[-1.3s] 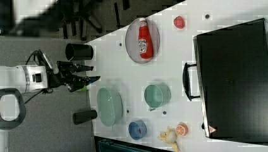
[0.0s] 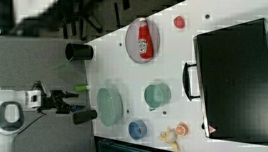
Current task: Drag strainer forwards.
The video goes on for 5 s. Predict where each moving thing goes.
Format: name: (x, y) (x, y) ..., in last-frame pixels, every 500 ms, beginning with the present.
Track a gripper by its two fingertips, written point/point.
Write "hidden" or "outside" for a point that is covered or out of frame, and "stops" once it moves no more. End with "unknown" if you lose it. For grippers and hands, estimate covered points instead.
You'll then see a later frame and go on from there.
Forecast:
green oval strainer: (110, 107) (110, 107) (110, 107) (110, 106) (110, 106) (108, 99) (107, 90) (106, 83) (105, 76) (104, 70) (104, 68)
black robot gripper: (79, 95)/(85, 107) (87, 96)/(92, 109) (94, 96)/(99, 110) (101, 95)/(105, 109) (108, 93)/(112, 107) (108, 86)/(111, 99) (106, 76)/(109, 90) (105, 68)/(108, 82) (103, 60)/(106, 74) (102, 52)/(104, 66) (96, 52)/(99, 65)

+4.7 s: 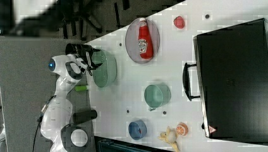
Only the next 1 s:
black robot gripper: (100, 50)/(103, 63) (92, 52)/(96, 66) (84, 55)/(90, 69)

